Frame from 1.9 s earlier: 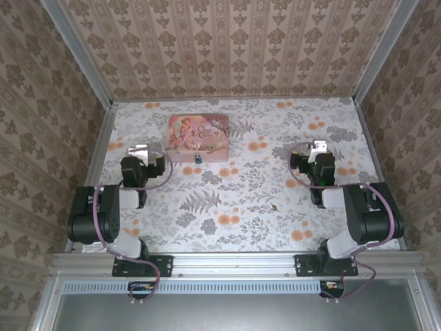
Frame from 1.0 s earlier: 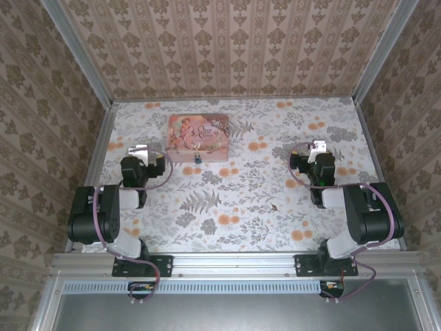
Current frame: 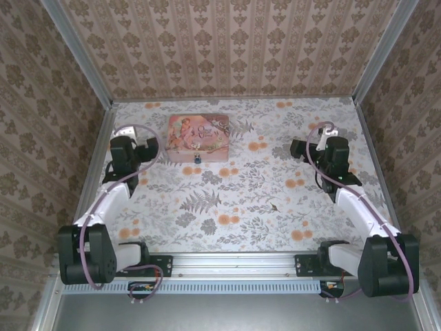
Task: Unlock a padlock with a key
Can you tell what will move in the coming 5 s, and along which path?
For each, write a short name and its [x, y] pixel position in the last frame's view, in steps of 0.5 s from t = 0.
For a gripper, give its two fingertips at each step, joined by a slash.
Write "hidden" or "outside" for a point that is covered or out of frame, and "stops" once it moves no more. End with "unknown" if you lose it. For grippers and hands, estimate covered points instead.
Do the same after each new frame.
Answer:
small metal key on ring: [274, 207] hidden hidden hidden hidden hidden hidden hidden [240, 184] [231, 174] [223, 164]
robot's left gripper: [125, 144]/[150, 138] [165, 161]/[188, 156] [174, 165]/[197, 161] [177, 167]/[199, 163] [177, 169]/[199, 164] [176, 169]/[197, 164] [176, 169]/[197, 164] [182, 171]/[201, 164] [199, 162]/[212, 153] [215, 155]/[220, 150] [223, 156]/[227, 152]
robot's right gripper: [296, 139]/[320, 142] [270, 179]/[287, 179] [270, 204]/[285, 202] [267, 205]/[279, 203] [269, 206]/[278, 204] [271, 205]/[272, 204] [264, 201]/[265, 201] [255, 192]/[256, 192] [234, 178]/[235, 178] [223, 166]/[223, 166] [221, 159]/[222, 160]

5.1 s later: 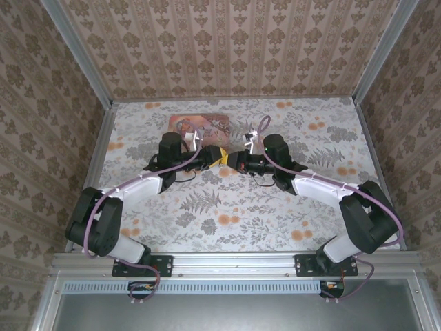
small metal key on ring: [221, 162] [221, 163] [222, 163] [215, 142] [210, 129] [208, 124] [207, 121] [207, 119] [209, 123] stops
robot's left gripper: [224, 155]/[227, 152] [225, 154]/[226, 153] [225, 153]/[225, 153] [217, 134]/[217, 134] [212, 117]/[212, 117] [209, 109]/[209, 109] [208, 104]/[208, 104] [206, 108]/[206, 108] [208, 113]/[208, 113] stops
robot's right gripper: [222, 159]/[222, 160] [222, 159]/[222, 160] [225, 154]/[234, 161] [250, 137]/[265, 145] [260, 120]/[271, 129] [227, 119]/[232, 127] [225, 117]/[231, 126] [223, 121]/[224, 125] [220, 117]/[221, 119] [211, 121]/[211, 122] [208, 123]/[209, 124]

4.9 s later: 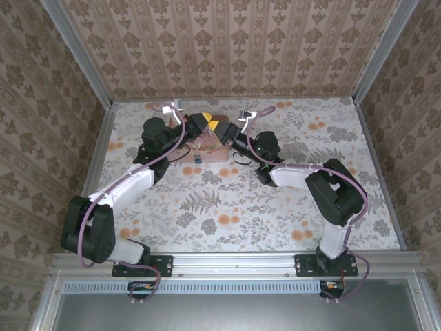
small metal key on ring: [209, 124] [209, 123] [208, 127] [207, 130] [206, 132] [207, 133] [209, 135] [213, 142] [217, 147] stops
robot's left gripper: [210, 113]/[210, 113] [210, 113]/[210, 113] [202, 120]/[206, 113] [189, 124]/[195, 115] [200, 134]/[205, 126] [205, 130]/[208, 125] [206, 127]/[209, 123] [188, 130]/[193, 122] [183, 154]/[191, 146] [201, 153]/[208, 146] [209, 144]/[213, 138]
robot's right gripper: [209, 122]/[210, 123] [208, 123]/[208, 124] [211, 123]/[211, 123] [211, 131]/[211, 131] [211, 130]/[211, 130] [211, 131]/[211, 131] [211, 133]/[211, 133] [218, 142]/[218, 142] [222, 143]/[223, 143] [220, 145]/[220, 145] [216, 145]/[216, 145]

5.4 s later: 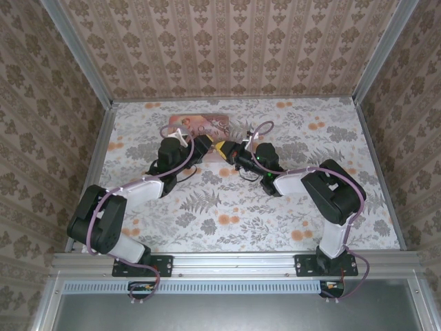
robot's left gripper: [209, 141]/[212, 136] [210, 138]/[211, 135] [212, 135]/[212, 135] [213, 136]/[213, 136] [215, 134]/[215, 134] stops
robot's right gripper: [216, 144]/[216, 144] [215, 145]/[215, 145] [215, 145]/[215, 146] [215, 143]/[216, 149] [224, 139]/[226, 145] [222, 139]/[223, 142] [217, 142]/[218, 144] stops

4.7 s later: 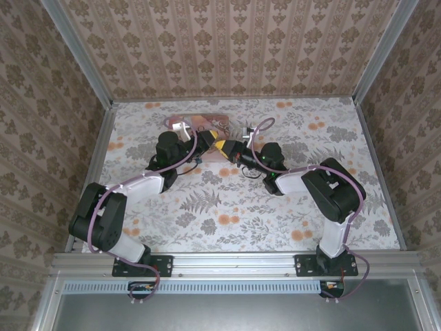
small metal key on ring: [216, 142] [218, 143] [221, 145] [222, 146] [224, 146] [227, 139] [225, 123] [240, 129] [251, 138] [246, 137] [242, 135]
pink illustrated box: [198, 138] [198, 138] [198, 138] [198, 138] [198, 138] [198, 138] [198, 138] [198, 138] [220, 143] [229, 145] [230, 144]
small blue padlock: [198, 159] [198, 159] [198, 159] [198, 159] [198, 159] [198, 159] [198, 159] [198, 159] [219, 163] [229, 167] [231, 166]
robot's left gripper: [217, 132]/[217, 132] [214, 137]/[219, 130] [194, 126]/[205, 111] [190, 130]/[202, 111] [193, 129]/[205, 109] [194, 131]/[207, 112] [163, 149]/[175, 131] [165, 135]/[179, 120] [193, 137]/[209, 127] [178, 142]/[194, 130] [212, 161]/[230, 159]
robot's right gripper: [217, 142]/[217, 143] [218, 141]/[218, 142] [224, 141]/[224, 141] [226, 145]/[226, 146] [228, 145]/[228, 145] [231, 139]/[231, 139] [227, 119]/[227, 119] [243, 128]/[243, 128] [253, 137]/[253, 137] [249, 137]/[249, 137] [240, 134]/[240, 134]

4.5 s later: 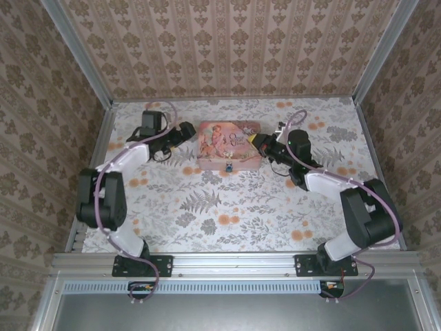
robot's left gripper: [178, 142]/[195, 130] [212, 161]/[230, 158] [222, 170]/[237, 171] [228, 170]/[242, 174] [231, 165]/[245, 170] [233, 162]/[246, 164] [233, 163]/[246, 164] [236, 162]/[248, 163] [235, 163]/[246, 163] [235, 163]/[245, 162] [236, 160]/[245, 158]
robot's right gripper: [249, 137]/[249, 137] [240, 134]/[240, 134] stops

